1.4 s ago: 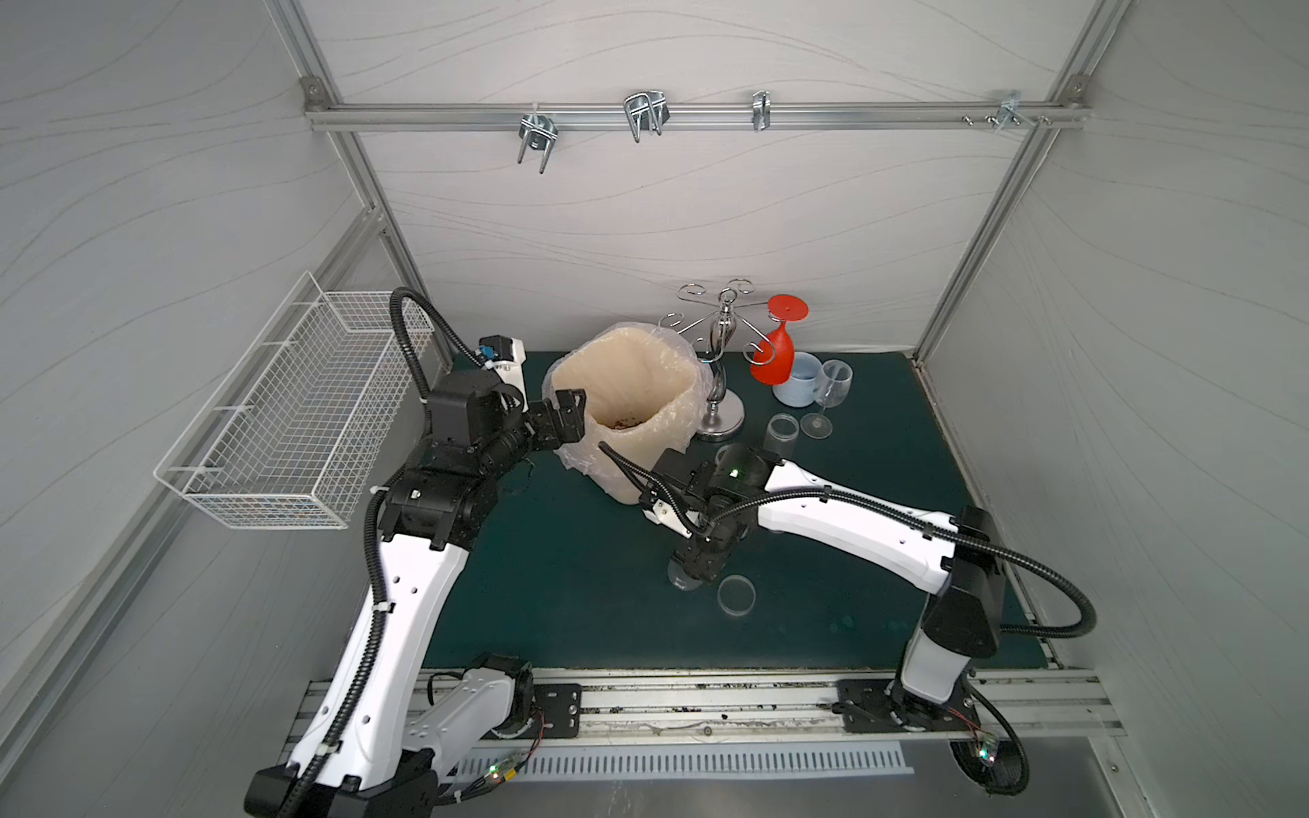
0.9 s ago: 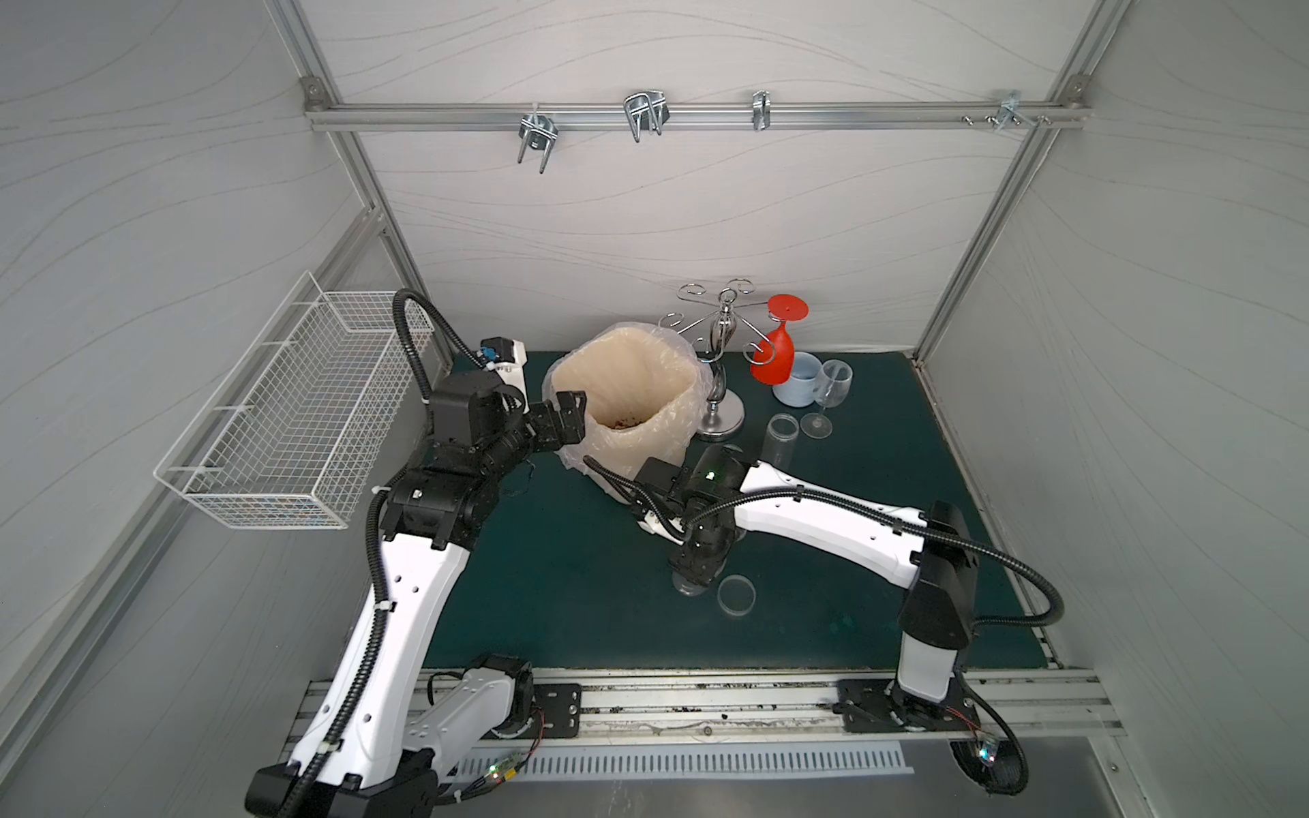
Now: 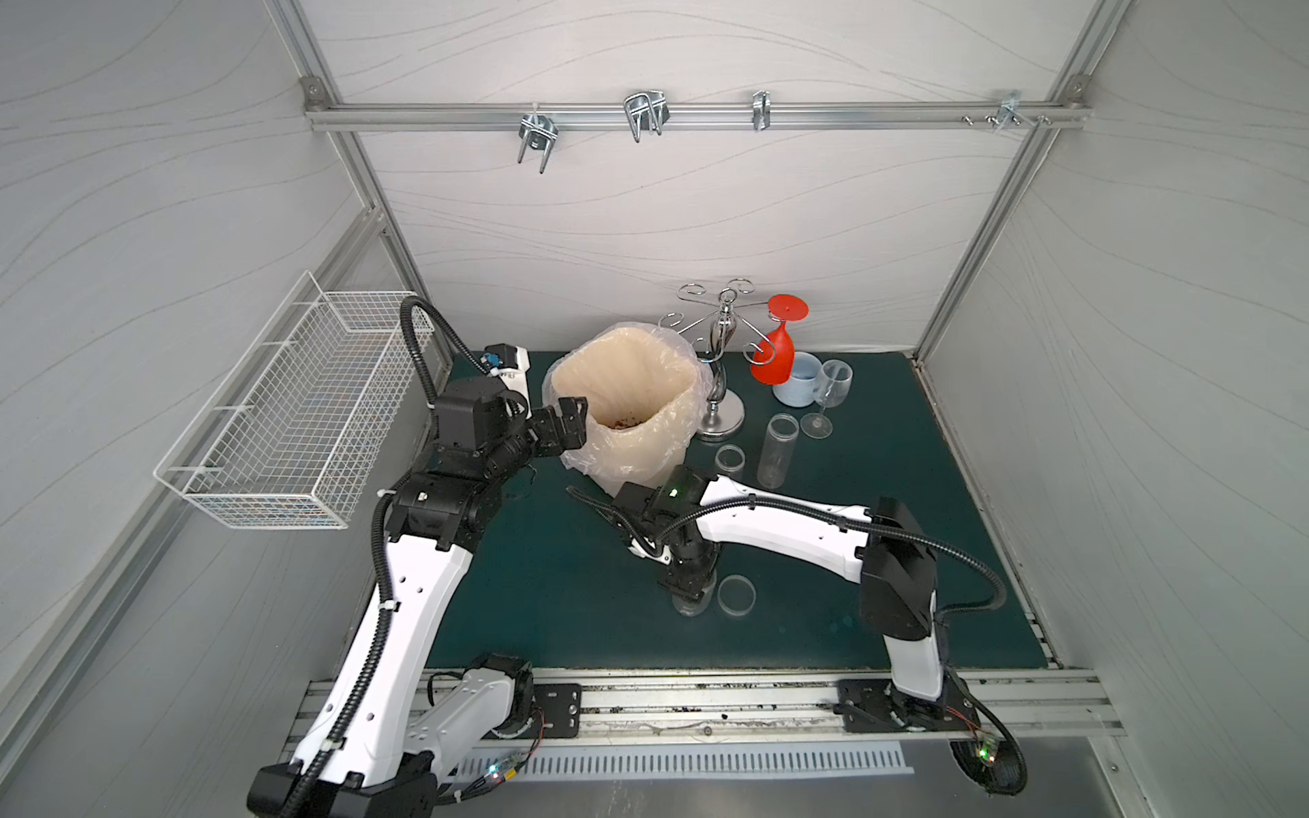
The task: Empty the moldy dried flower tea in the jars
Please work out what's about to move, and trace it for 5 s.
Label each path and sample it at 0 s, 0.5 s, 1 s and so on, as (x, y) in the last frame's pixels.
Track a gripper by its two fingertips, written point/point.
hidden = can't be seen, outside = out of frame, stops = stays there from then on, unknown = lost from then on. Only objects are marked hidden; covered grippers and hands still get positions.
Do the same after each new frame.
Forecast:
left gripper: (585, 442)/(587, 401) (585, 444)/(587, 401) (582, 445)/(584, 402) (577, 452)/(578, 410) (573, 463)/(572, 424) (568, 481)/(565, 447) (567, 492)/(562, 461) stops
right gripper: (669, 585)/(706, 595) (658, 589)/(696, 603) (671, 571)/(701, 582) (753, 535)/(750, 517) (817, 510)/(801, 476) (854, 501)/(854, 471) (864, 503)/(869, 476) (847, 507)/(850, 478) (825, 500)/(825, 470) (819, 488)/(818, 459) (818, 489)/(818, 460)

